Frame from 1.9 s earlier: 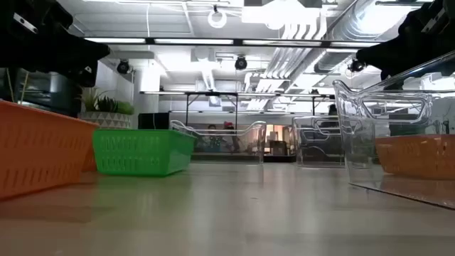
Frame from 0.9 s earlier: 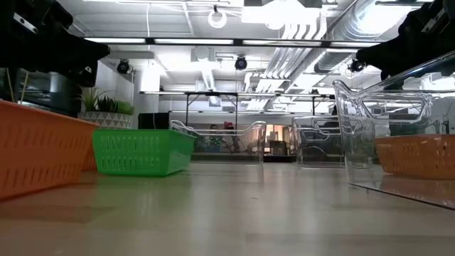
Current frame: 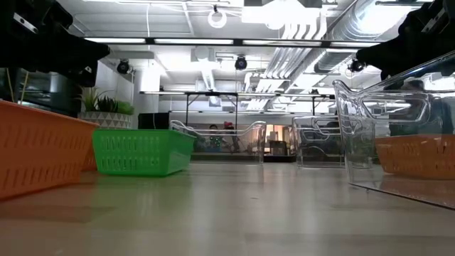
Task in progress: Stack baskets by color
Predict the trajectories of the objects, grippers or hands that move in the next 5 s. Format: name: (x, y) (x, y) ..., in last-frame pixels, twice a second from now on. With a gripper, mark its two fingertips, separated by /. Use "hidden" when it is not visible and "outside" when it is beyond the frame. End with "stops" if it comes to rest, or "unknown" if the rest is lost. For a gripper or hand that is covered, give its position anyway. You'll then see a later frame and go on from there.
robot's left gripper: (110, 51)/(110, 51) (110, 51)/(110, 51) (110, 51)/(110, 51) (110, 51)/(110, 51) (110, 51)/(110, 51) (112, 46)/(112, 46) (134, 33)/(131, 25) (155, 18)/outside (110, 57)/(74, 36) (81, 132)/(47, 128) (74, 148)/(44, 149)

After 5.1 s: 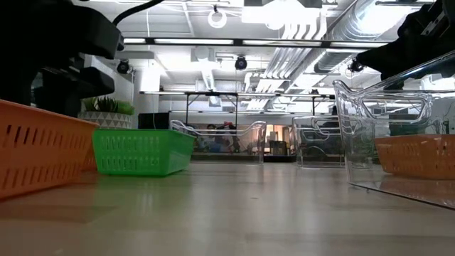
orange plastic basket: (21, 148) (34, 125) (78, 77) (123, 34) (85, 70) (73, 84) (80, 72) (77, 78) (60, 94) (44, 105) (43, 117)
robot's left gripper: (63, 149)/(39, 149) (61, 128)/(60, 128) (114, 39)/(114, 39) (113, 24)/(113, 24) (71, 61)/(71, 61) (71, 67)/(71, 67) (112, 39)/(112, 39) (120, 60)/(120, 60) (103, 76)/(103, 76) (98, 94)/(98, 94) (100, 113)/(100, 113)

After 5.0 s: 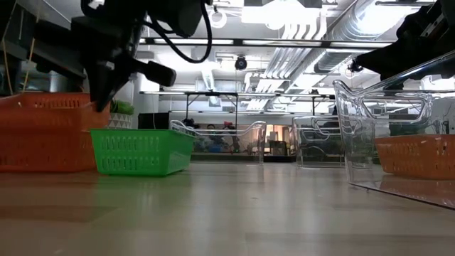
orange plastic basket: (43, 117) (37, 144) stops
robot's left gripper: (100, 113)/(100, 113) (113, 119)/(100, 116) (160, 90)/(137, 90) (198, 5)/outside outside outside outside stops
robot's right gripper: (356, 62)/(356, 62) (356, 62)/(356, 62) (356, 62)/(356, 62) (356, 62)/(356, 62) (356, 62)/(356, 62) (356, 62)/(356, 62) (354, 53)/(354, 53) (351, 36)/(350, 41) (400, 63)/(399, 84) outside outside

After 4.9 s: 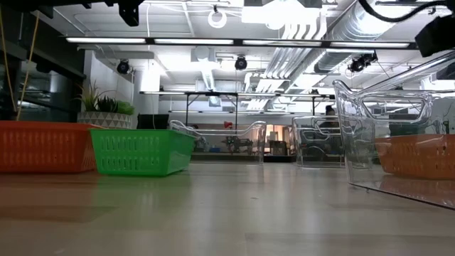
orange plastic basket: (429, 156) (429, 156) (431, 151) (409, 134) (346, 103) (284, 72) (264, 60) (260, 57) (258, 57) (219, 68) (163, 64)
robot's left gripper: outside outside outside outside outside outside (209, 18)/(203, 15) (231, 36)/(217, 27) (227, 42)/(218, 38) (207, 55)/(207, 55) (132, 47)/(132, 47)
robot's right gripper: outside outside outside outside (366, 27)/(366, 27) (295, 57)/(295, 57) (289, 56)/(289, 56) (291, 52)/(291, 52) (290, 52)/(290, 52) (292, 51)/(287, 52) (326, 66)/(318, 65)

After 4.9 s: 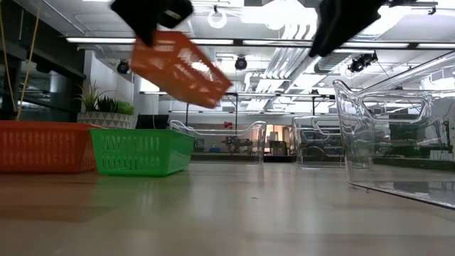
orange plastic basket: (37, 144) (37, 144) (51, 144) (65, 144) (75, 144) (78, 144) (78, 144) (78, 144) (76, 144) (73, 144) (70, 144)
orange plastic basket: (37, 151) (37, 151) (51, 151) (65, 151) (75, 151) (78, 151) (78, 151) (78, 151) (76, 151) (73, 151) (70, 151)
orange plastic basket: (179, 69) (100, 43) (91, 58) (82, 73) (90, 81) (124, 78) (109, 79) (97, 87) (87, 95) (78, 107) (71, 119)
green plastic basket: (143, 152) (143, 152) (156, 152) (169, 153) (178, 153) (183, 153) (183, 153) (183, 153) (184, 153) (187, 153) (189, 153)
robot's left gripper: (154, 49)/(154, 49) (69, 15)/(69, 15) (14, 50)/(14, 50) (22, 43)/(22, 43) (63, 54)/(63, 54) (79, 60)/(79, 60) (68, 75)/(68, 75) (56, 77)/(56, 77) (42, 89)/(42, 89) (34, 94)/(29, 95) (57, 90)/(31, 96)
robot's right gripper: (320, 59)/(311, 59) (331, 79)/(324, 78) (328, 76)/(320, 75) (326, 74)/(318, 74) (322, 72)/(315, 72) (314, 68)/(310, 69) (306, 70)/(305, 71) (303, 69)/(303, 70) stops

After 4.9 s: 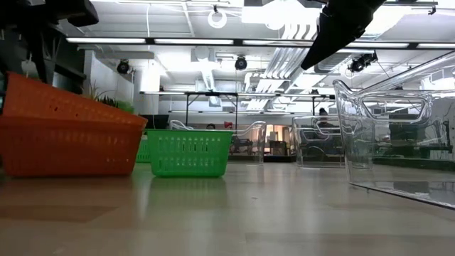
orange plastic basket: (71, 117) (71, 125) (70, 133) (70, 138) stops
robot's left gripper: (53, 92)/(32, 96) (64, 89)/(25, 98) (84, 88)/(52, 97) (164, 60)/(153, 65) (195, 27)/(191, 17) (172, 19)/(170, 8) (171, 22)/(171, 11) (161, 88)/(159, 94) (151, 126)/(145, 134) (150, 136)/(144, 144) (144, 141)/(142, 144)
robot's right gripper: (301, 68)/(302, 69) (301, 68)/(302, 68) (301, 68)/(301, 68) (313, 80)/(312, 76) (345, 102)/(341, 97) (318, 6)/(315, 21) (318, 3)/(315, 21) (315, 19)/(313, 34) (315, 26)/(314, 41) (316, 31)/(315, 44) (316, 32)/(315, 45)

